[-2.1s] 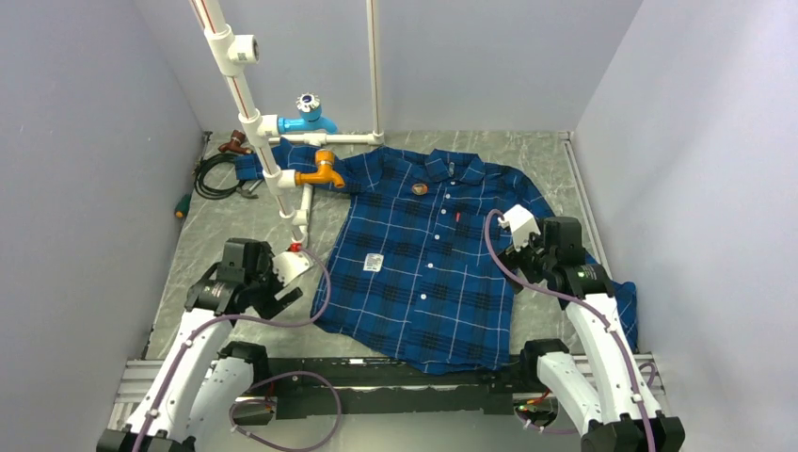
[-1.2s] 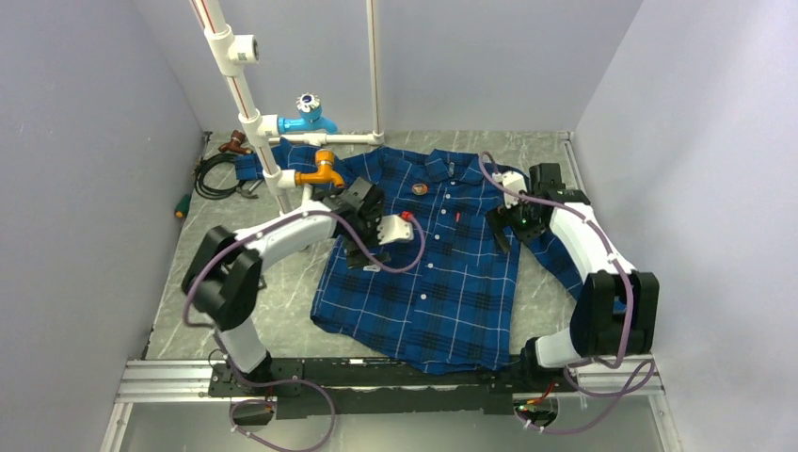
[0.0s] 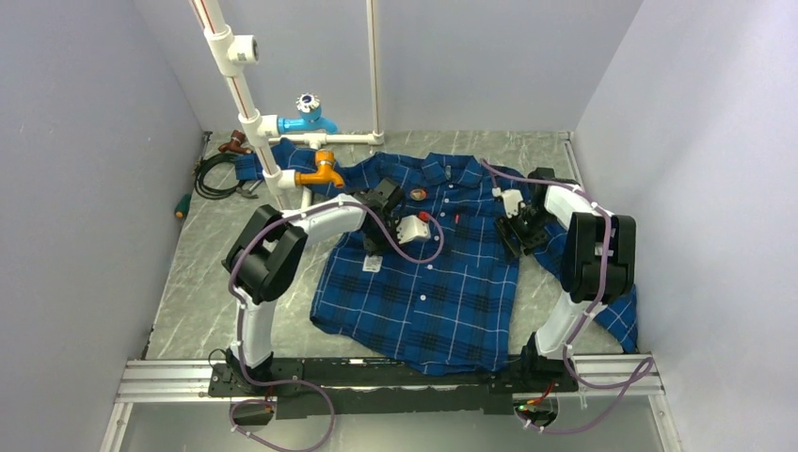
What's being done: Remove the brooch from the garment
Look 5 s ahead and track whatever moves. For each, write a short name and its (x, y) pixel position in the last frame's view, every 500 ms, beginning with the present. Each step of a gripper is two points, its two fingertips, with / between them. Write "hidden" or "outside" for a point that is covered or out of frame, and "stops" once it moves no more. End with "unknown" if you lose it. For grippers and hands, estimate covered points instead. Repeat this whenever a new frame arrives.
round brooch: (419, 194) (410, 207) (405, 214) hidden hidden hidden (399, 247) hidden hidden hidden hidden
blue plaid shirt: (430, 257) (428, 266) (426, 271) (426, 272) (426, 277) (425, 284) stops
robot's left gripper: (380, 257)/(380, 257) (375, 274)/(375, 279) (396, 234)/(399, 257) (390, 220)/(397, 234) (386, 240)/(391, 259) (376, 262)/(377, 282) (395, 222)/(405, 240) (395, 240)/(408, 254) (394, 240)/(403, 250) (391, 239)/(393, 240) (390, 237)/(390, 237)
robot's right gripper: (508, 262)/(524, 254) (517, 295)/(522, 290) (499, 228)/(509, 222) (496, 228)/(505, 225) (502, 268)/(509, 261) (505, 289)/(512, 281) (474, 232)/(482, 227) (458, 239)/(467, 237) (459, 245)/(468, 243) stops

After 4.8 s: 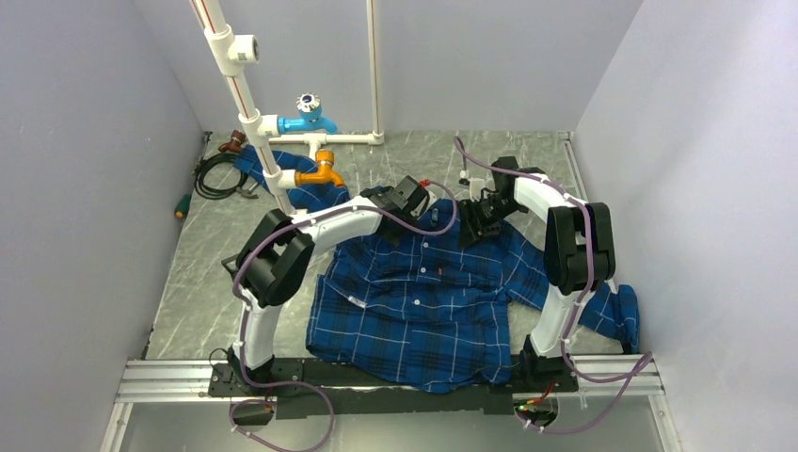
robot's left gripper: (390, 236)/(390, 236) (398, 234)/(398, 234) (404, 238)/(404, 238) (408, 245)/(408, 245) (411, 247)/(411, 247) (413, 248)/(413, 248) (413, 249)/(413, 249) (410, 240)/(411, 253) (390, 209)/(400, 244) (381, 226)/(397, 253) (394, 225)/(406, 244)
robot's right gripper: (458, 247)/(467, 245) (457, 249)/(466, 247) (453, 238)/(461, 232) (430, 249)/(434, 236) (424, 255)/(427, 241) (422, 251)/(423, 241) (420, 253)/(421, 245) (420, 247)/(420, 247) (419, 245)/(419, 245) stops

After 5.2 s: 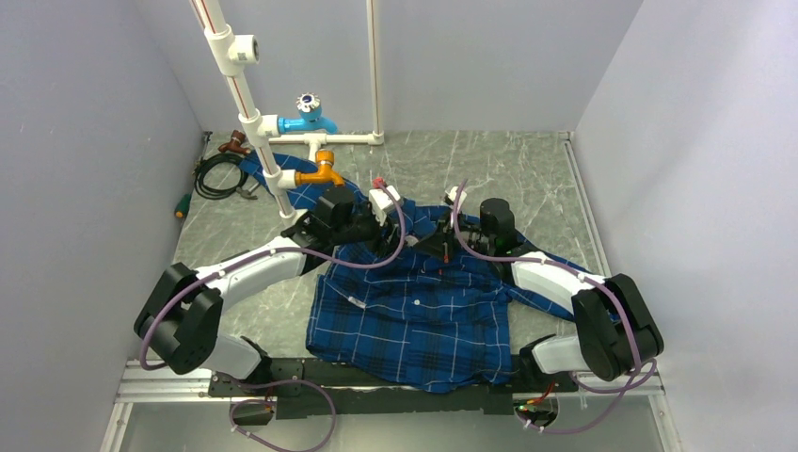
round brooch: (411, 240) (412, 243) (414, 250) (413, 256) (413, 257) (411, 256) (413, 253) stops
robot's left gripper: (397, 227)/(407, 242) (404, 240)/(406, 246) (409, 253)/(409, 253) (408, 257)/(408, 257) (407, 259)/(407, 259) (401, 248)/(404, 265) (399, 243)/(406, 259) (406, 242)/(411, 255) (407, 245)/(411, 256) stops

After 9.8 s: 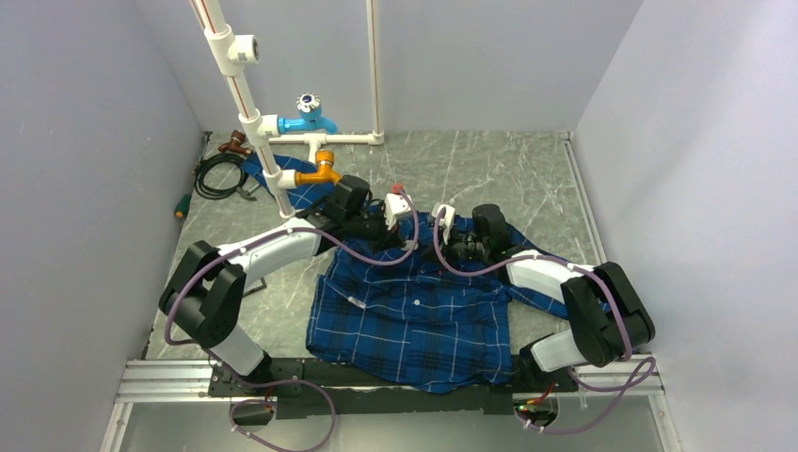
round brooch: (410, 245) (407, 241) (398, 240) (396, 232) (402, 231) (409, 225) (412, 218) stops
robot's left gripper: (405, 245)/(405, 245) (402, 242)/(402, 242) (393, 242)/(393, 242) (392, 233)/(392, 233) (395, 232)/(395, 232) (402, 224)/(402, 224) (404, 218)/(404, 218) stops
robot's right gripper: (419, 256)/(419, 256) (420, 254)/(420, 254) (421, 257)/(421, 257) (419, 259)/(421, 252) (414, 255)/(423, 226) (415, 245)/(422, 217) (411, 234)/(417, 214) (411, 225)/(415, 213) (409, 222)/(413, 211) stops

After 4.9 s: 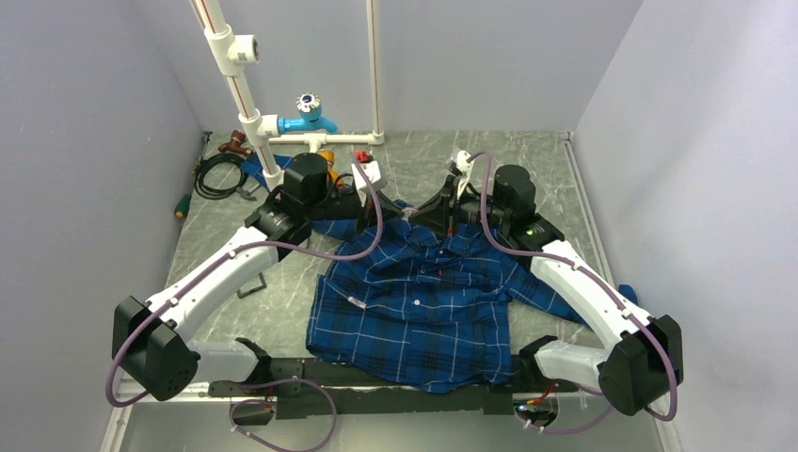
round brooch: (409, 214) (409, 214) (409, 214) (409, 216) (398, 232) (361, 263) hidden hidden hidden hidden hidden
robot's left gripper: (403, 214)/(403, 214) (405, 215)/(405, 215) (404, 214)/(404, 214) (404, 217)/(404, 217) (395, 229)/(395, 229) (357, 258)/(357, 258) (294, 283)/(294, 283) (250, 277)/(250, 277) (242, 270)/(242, 270) (243, 274)/(245, 278) (249, 270)/(257, 288)
robot's right gripper: (409, 217)/(410, 213) (407, 218)/(409, 214) (408, 216)/(409, 214) (407, 220)/(411, 210) (406, 232)/(415, 203) (407, 234)/(417, 205) stops

